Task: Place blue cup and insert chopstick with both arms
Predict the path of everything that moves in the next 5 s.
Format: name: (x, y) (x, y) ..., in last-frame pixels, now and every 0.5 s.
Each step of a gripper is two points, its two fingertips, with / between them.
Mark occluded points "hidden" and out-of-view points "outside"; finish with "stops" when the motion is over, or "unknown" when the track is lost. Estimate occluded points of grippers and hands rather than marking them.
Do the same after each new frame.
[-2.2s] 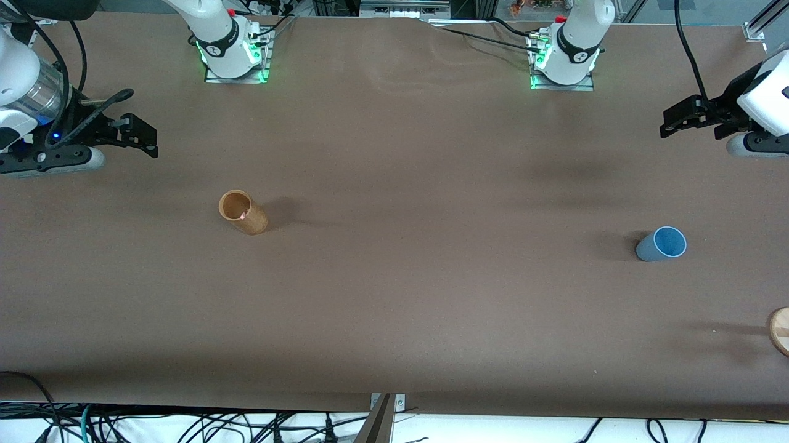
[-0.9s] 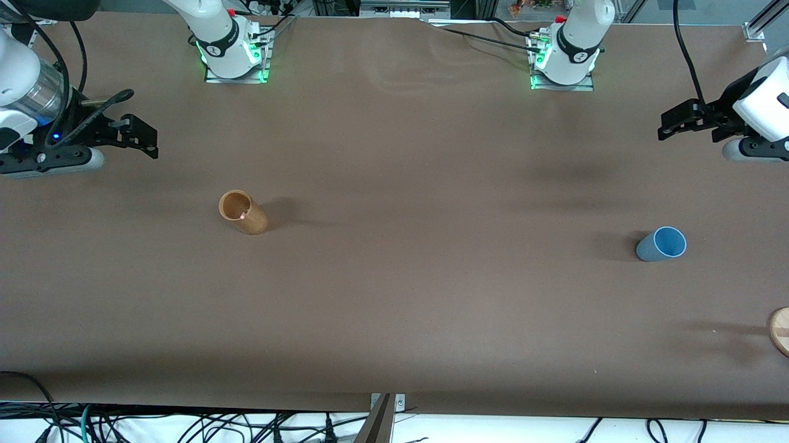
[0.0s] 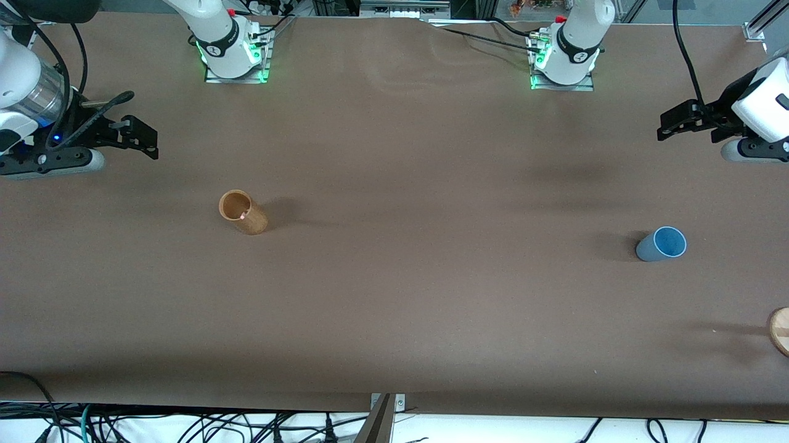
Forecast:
blue cup: (662, 244) (662, 244) (662, 244) (662, 244) (662, 244) (662, 244) (662, 244) (662, 244) (662, 244) (651, 243) (589, 239)
robot's left gripper: (660, 135)/(710, 137) (654, 139)/(703, 142) (641, 160)/(686, 162) (642, 204)/(684, 204) (643, 237)/(683, 242) (639, 247)/(677, 252) (636, 246)/(673, 251) (634, 244)/(668, 248) (644, 244)/(657, 245) (645, 242)/(647, 242) (574, 240)/(575, 240)
robot's right gripper: (105, 161)/(155, 156) (108, 162)/(158, 156) (109, 163)/(159, 156) (108, 164)/(157, 158) (110, 169)/(159, 163) (144, 194)/(188, 182) (201, 229)/(239, 213) (220, 240)/(252, 223) (228, 233)/(253, 221) (236, 230)/(249, 223) (241, 228)/(248, 224)

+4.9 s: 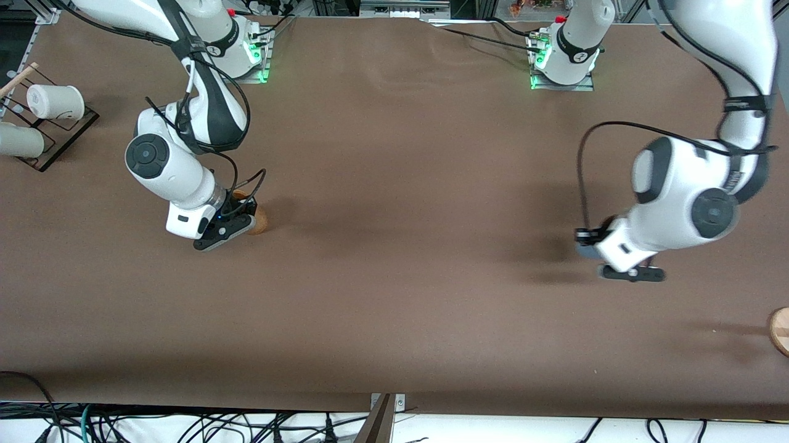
blue cup: (599, 241) (497, 223) (442, 223) (415, 223) (411, 224) stops
pink chopstick: hidden hidden hidden hidden hidden (225, 209) (271, 212) (359, 216) (407, 223) (408, 227) (413, 233)
robot's left gripper: (585, 241)/(587, 241) (469, 216)/(471, 217) (411, 216)/(413, 216) (396, 222)/(397, 222) (388, 224)/(402, 225) (377, 209)/(412, 209) (458, 221)/(500, 216) (604, 219)/(649, 218) (701, 189)/(748, 191) (688, 154)/(739, 157) (664, 146)/(714, 148)
robot's right gripper: (240, 229)/(249, 224) (244, 227)/(245, 226) (237, 230)/(239, 229) (210, 220)/(212, 219) (203, 221)/(205, 220) (217, 224)/(220, 223) (262, 224)/(265, 223) (364, 224)/(366, 223) (399, 230)/(401, 229) (401, 234)/(403, 233) (396, 241)/(412, 235)

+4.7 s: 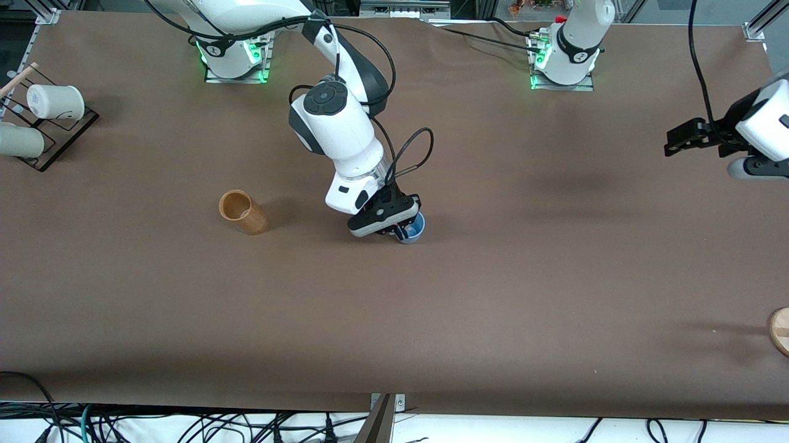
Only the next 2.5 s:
robot's right gripper: (402, 237)/(406, 236) (382, 244)/(411, 234) (293, 244)/(336, 236) (208, 228)/(252, 222) (137, 180)/(182, 175) (128, 163)/(174, 157)

